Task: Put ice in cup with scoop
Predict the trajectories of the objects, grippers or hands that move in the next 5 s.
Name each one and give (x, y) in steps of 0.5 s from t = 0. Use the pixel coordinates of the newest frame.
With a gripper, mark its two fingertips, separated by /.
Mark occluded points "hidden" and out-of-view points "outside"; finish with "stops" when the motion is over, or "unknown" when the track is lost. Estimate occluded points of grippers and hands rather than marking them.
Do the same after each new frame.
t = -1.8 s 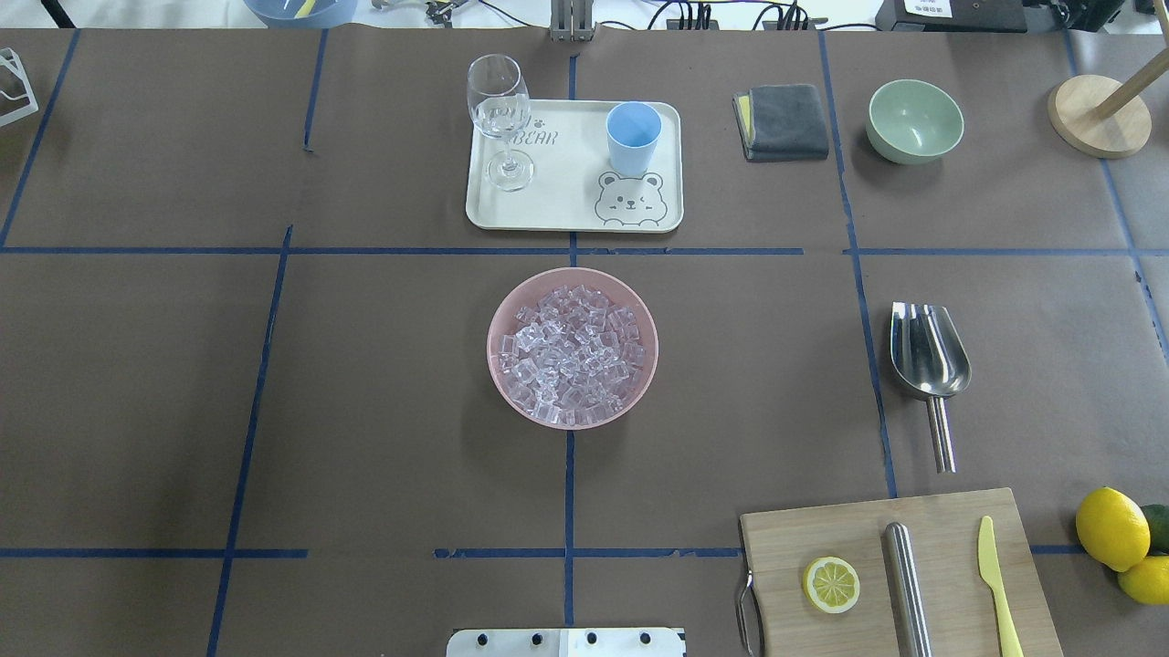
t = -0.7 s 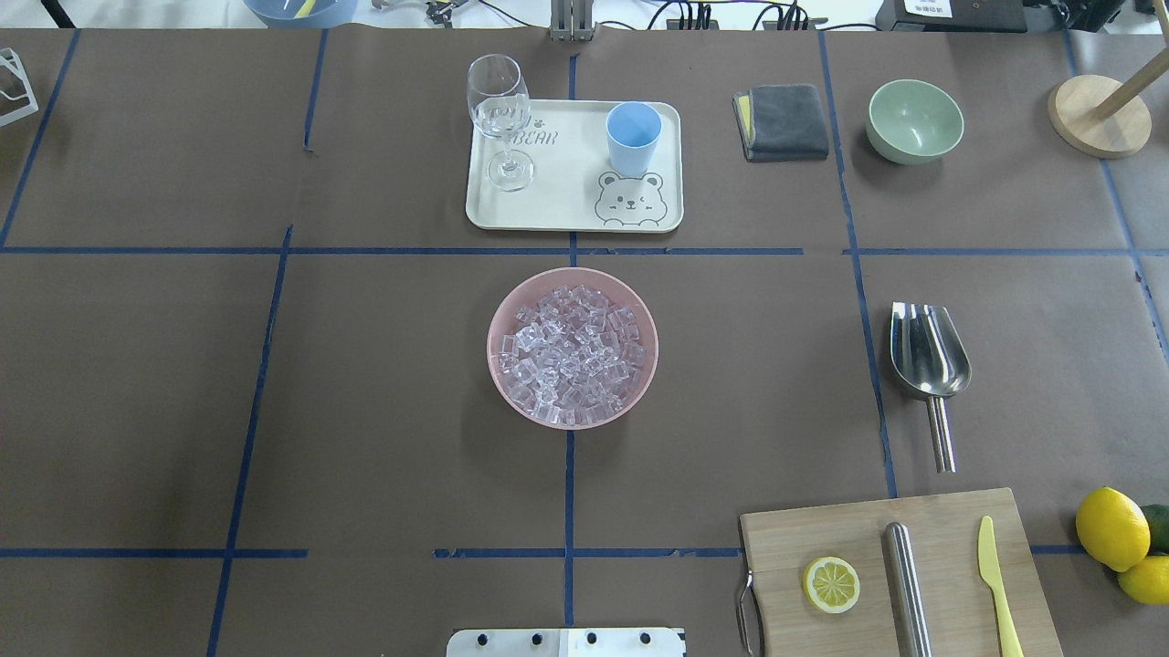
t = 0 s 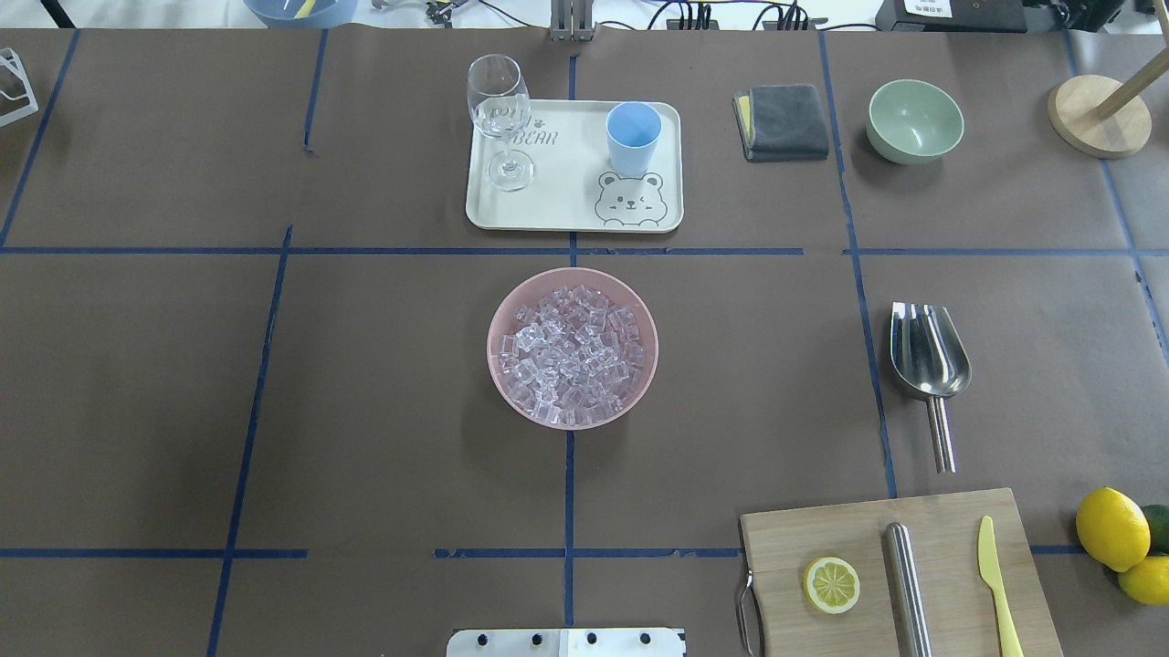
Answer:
robot's left gripper: outside outside outside (70, 155)/(90, 219) (276, 228)/(276, 295) (405, 302)/(402, 368) (443, 324)/(441, 389) (472, 344)/(471, 408) (486, 348)/(485, 412) (486, 335)/(488, 399) (487, 334)/(490, 398)
robot's right gripper: outside outside outside outside outside outside outside outside outside (1151, 262)/outside (1062, 295)/(1131, 286)

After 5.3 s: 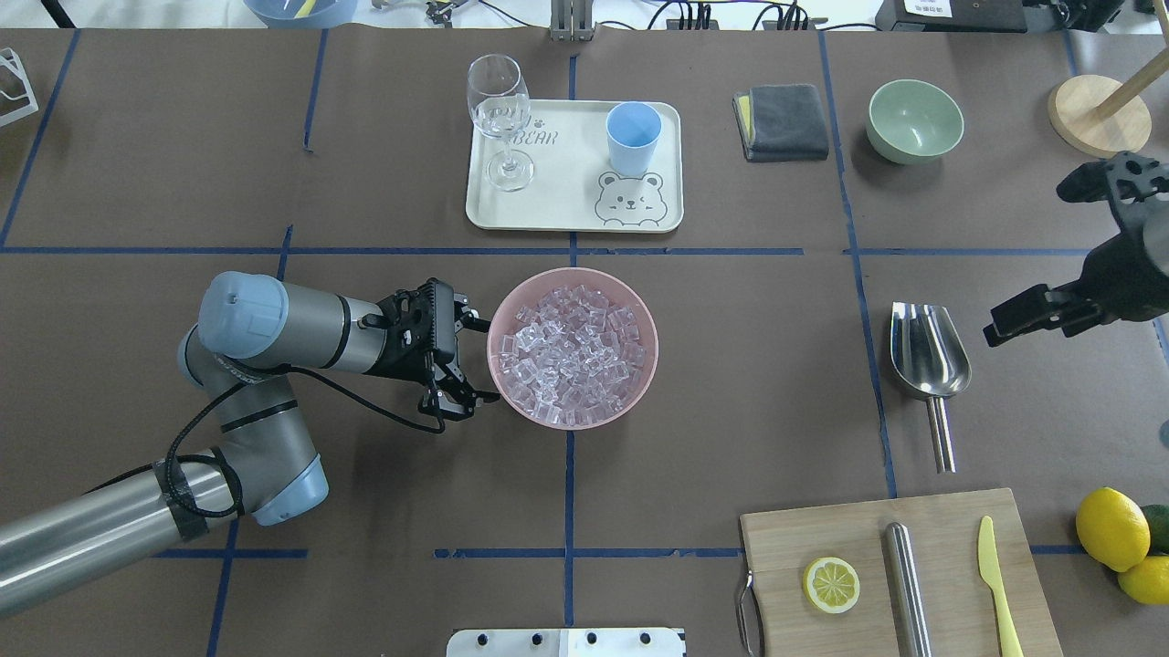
metal scoop: (932, 369) (932, 369) (932, 369) (930, 369) (924, 367) (923, 358) (909, 335) (867, 322) (834, 329) (797, 334) (749, 337)
robot's right gripper: (987, 341)/(1058, 332) (921, 407)/(994, 404) (903, 445)/(971, 446) (907, 455)/(945, 456) (922, 456)/(939, 457) (921, 448)/(937, 448) (920, 422)/(936, 420) (891, 413)/(906, 408) (902, 401)/(911, 388) (907, 391)/(913, 374) (851, 384)/(859, 364)

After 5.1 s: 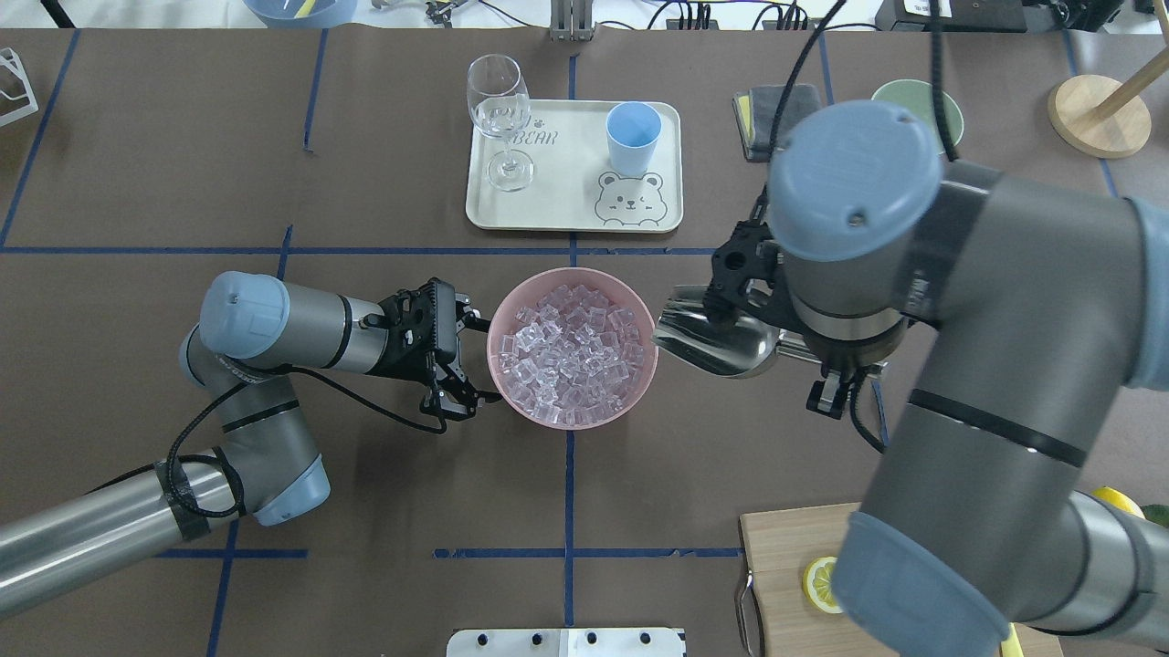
metal scoop: (742, 338) (678, 369) hidden hidden hidden hidden hidden hidden hidden (617, 380) (613, 379)
robot's right gripper: (842, 385)/(849, 366) (791, 409)/(799, 389) (762, 426)/(771, 406) (738, 422)/(748, 403) (725, 424)/(734, 405) (703, 427)/(713, 408) (690, 430)/(699, 412) (681, 425)/(690, 409) (703, 429)/(711, 412) stops

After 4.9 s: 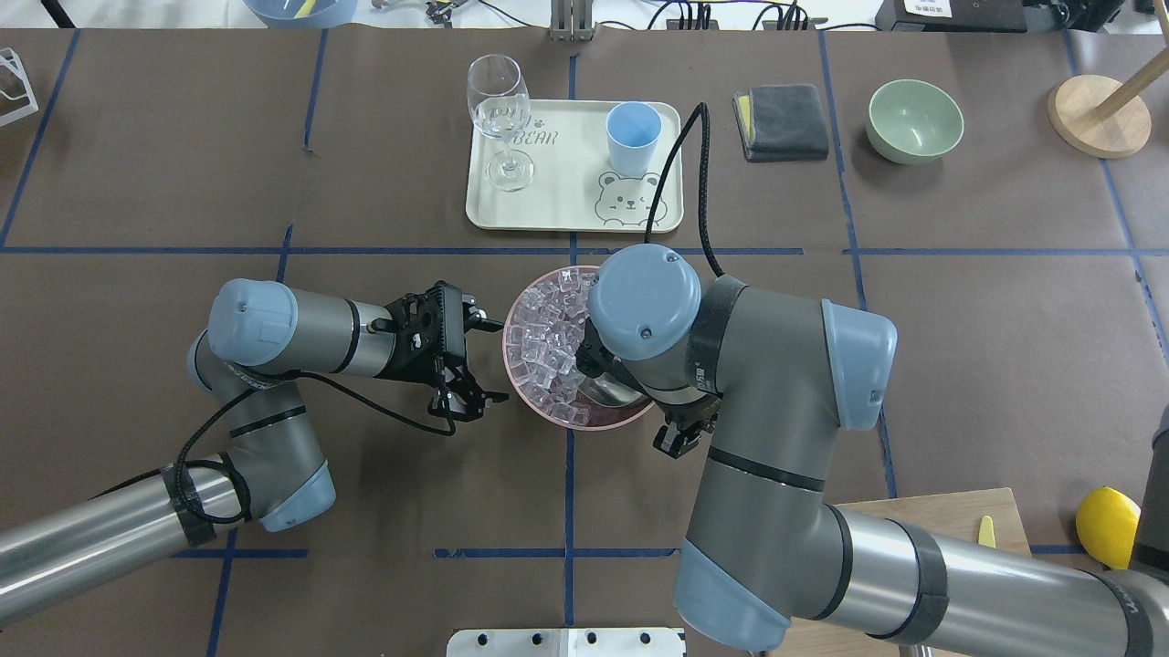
metal scoop: (614, 380) (609, 376) (609, 374) (613, 371) (618, 367) (623, 358) (626, 340) (634, 314) (646, 264) (701, 187) (716, 146)
robot's right gripper: (704, 427)/(713, 411) (687, 420)/(696, 405) (689, 418)/(698, 403) (693, 418)/(702, 403) (702, 420)/(712, 404) (710, 421)/(720, 405) (705, 413)/(717, 398) (700, 398)/(713, 384) (714, 348)/(728, 336) (749, 271)/(765, 261) (759, 214)/(774, 206)

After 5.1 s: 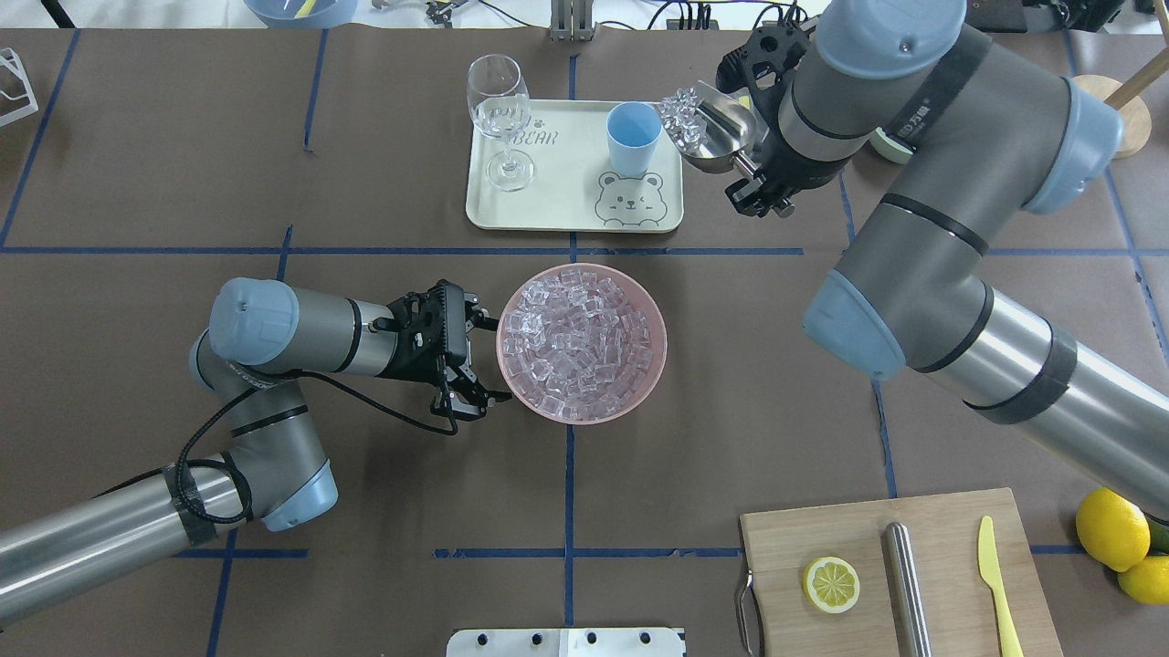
metal scoop: (718, 141) (708, 152) (702, 147) (700, 141) (700, 140) (700, 139) (706, 136) (743, 148) (814, 181) (885, 214) (902, 282)
robot's right gripper: (758, 212)/(773, 204) (752, 219)/(767, 210) (751, 208)/(765, 198) (754, 192)/(767, 182) (754, 189)/(768, 178) (753, 189)/(767, 178) (754, 187)/(768, 176) (801, 188)/(818, 178) (873, 243)/(895, 240) (899, 301)/(921, 300) (904, 361)/(922, 361)

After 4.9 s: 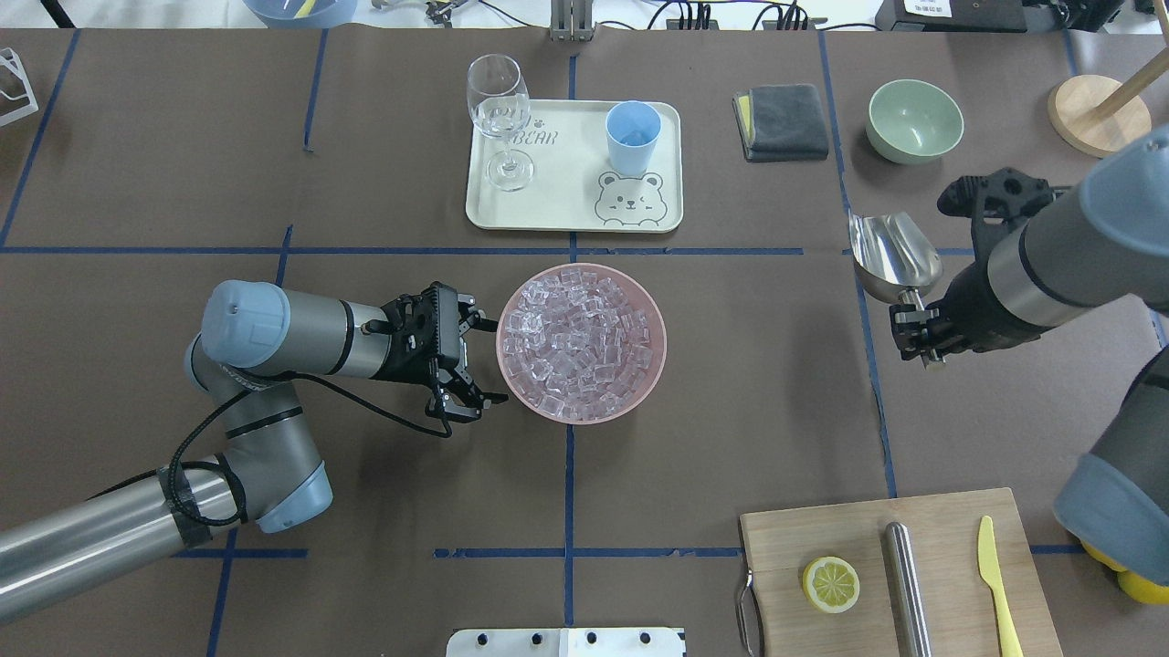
metal scoop: (900, 274) (910, 326) (915, 353) (918, 356) stops
robot's left gripper: (495, 335)/(499, 401) (496, 336)/(499, 402) (496, 337)/(499, 402) (497, 339)/(500, 405) (497, 340)/(500, 405) (497, 339)/(500, 404) (484, 338)/(487, 405) (438, 308)/(440, 374) (350, 244)/(362, 306) (211, 165)/(244, 216) outside
robot's right gripper: (902, 351)/(922, 352) (907, 408)/(925, 410) (907, 433)/(923, 435) (912, 439)/(929, 441) (900, 441)/(937, 444) (898, 421)/(969, 423) (1032, 350)/(1104, 336) outside outside outside outside

